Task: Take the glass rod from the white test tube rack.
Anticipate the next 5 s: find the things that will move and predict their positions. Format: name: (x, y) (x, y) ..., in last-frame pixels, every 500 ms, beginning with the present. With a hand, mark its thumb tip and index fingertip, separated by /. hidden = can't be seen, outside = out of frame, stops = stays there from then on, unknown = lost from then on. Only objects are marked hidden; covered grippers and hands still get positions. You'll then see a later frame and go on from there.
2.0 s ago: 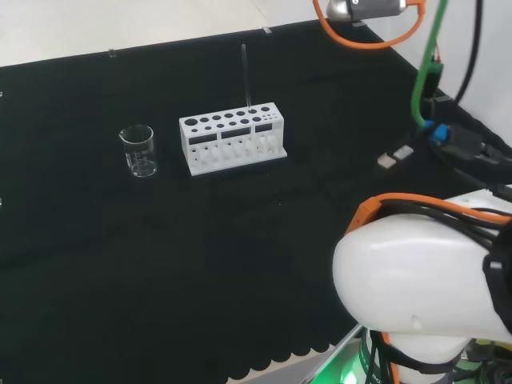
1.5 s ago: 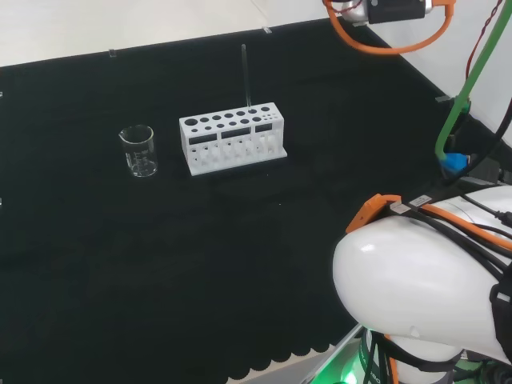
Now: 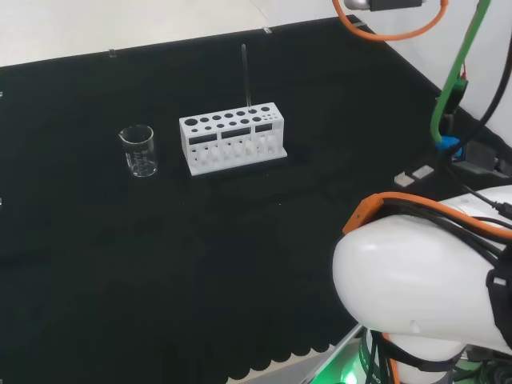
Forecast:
robot's hand: outside outside outside outside outside outside outside outside outside outside (239, 4)

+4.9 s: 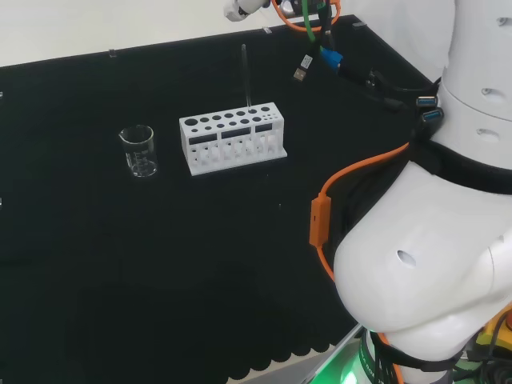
five-fingered robot hand: (230, 14)/(234, 0) (224, 24)/(229, 3) (221, 30)/(225, 8) (226, 37)/(231, 16) (233, 46)/(238, 27) (235, 52)/(239, 34) (234, 60)/(238, 43) (235, 65)/(238, 51) (238, 66)/(239, 54) (241, 68)/(240, 57) (243, 69)/(241, 59)

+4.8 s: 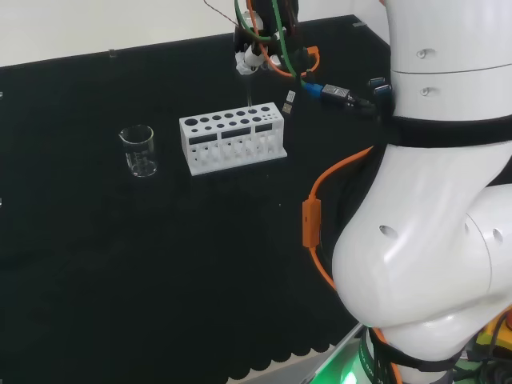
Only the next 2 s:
clear glass rod: (249, 94) (249, 93) (250, 77) (251, 56) (252, 36)
five-fingered robot hand: (243, 69)/(241, 58) (244, 69)/(241, 59) (245, 55)/(242, 46) (247, 37)/(243, 28) (248, 20)/(245, 11)

